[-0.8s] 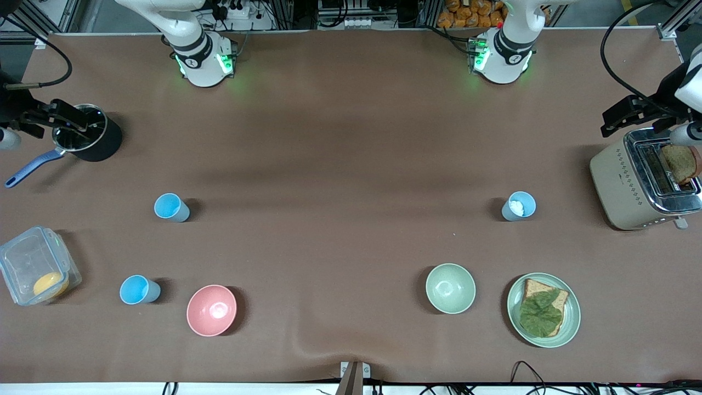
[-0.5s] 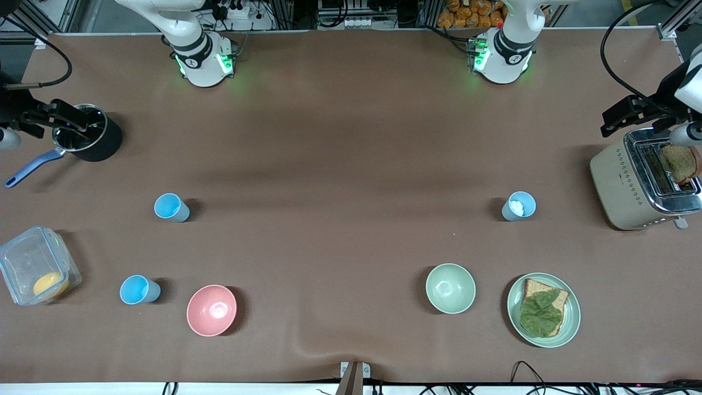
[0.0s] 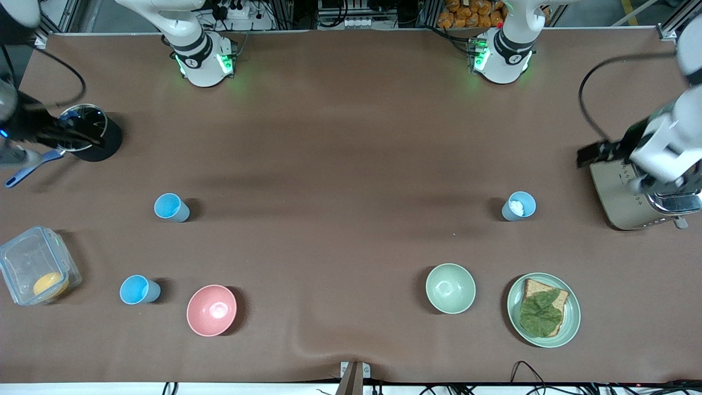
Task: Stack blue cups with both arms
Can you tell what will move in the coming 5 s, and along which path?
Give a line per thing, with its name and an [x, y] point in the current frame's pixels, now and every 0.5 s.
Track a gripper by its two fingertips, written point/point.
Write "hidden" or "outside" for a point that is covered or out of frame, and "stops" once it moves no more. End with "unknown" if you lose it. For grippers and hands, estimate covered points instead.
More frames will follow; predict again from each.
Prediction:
blue cup: [171, 207] [171, 207] [171, 207] [171, 207] [171, 207] [171, 207] [171, 207] [170, 206] [169, 203] [168, 201] [193, 199]
blue cup with white contents: [519, 206] [519, 206] [519, 206] [519, 206] [519, 209] [502, 212] [440, 204] [406, 197] [384, 191] [362, 185] [361, 184]
robot's left gripper: [580, 164]/[622, 161] [538, 201]/[571, 199] [520, 211]/[549, 208] [519, 210]/[541, 208] [526, 210]/[528, 210] [518, 215]/[520, 215] [449, 206]/[450, 206] [397, 194]/[398, 194] [378, 185]/[378, 185] [369, 183]/[370, 183] [362, 188]/[377, 186]
robot's right gripper: [59, 144]/[102, 144] [91, 157]/[128, 157] [103, 171]/[138, 170] [127, 186]/[158, 184] [134, 200]/[163, 198] [138, 208]/[166, 206] [149, 210]/[165, 208] [158, 209]/[159, 209] [147, 205]/[148, 205] [153, 202]/[155, 202] [162, 200]/[163, 200]

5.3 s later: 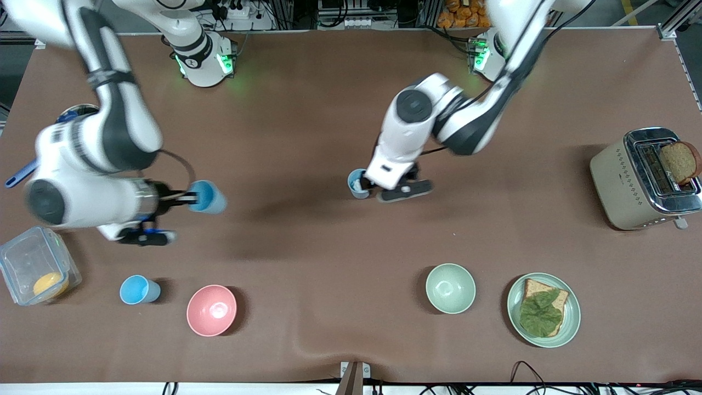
blue cup: [207, 198] [294, 181] [319, 178] [342, 176] [362, 175] stops
robot's left gripper: [370, 191]/[397, 185] [447, 197]/[482, 187] [516, 201]/[555, 194] [587, 183]/[629, 179] [580, 156]/[626, 154] [583, 142]/[630, 140] [591, 134]/[638, 131] [594, 130]/[641, 128] [596, 130]/[643, 127] stops
robot's right gripper: [194, 196]/[195, 196] [282, 179]/[284, 179] [324, 175]/[325, 175] [343, 176]/[344, 175] [348, 173]/[349, 173] [347, 174]/[348, 174] [335, 180]/[355, 180] [252, 207]/[287, 202] [151, 201]/[189, 201] [80, 165]/[121, 166] [32, 141]/[75, 139]

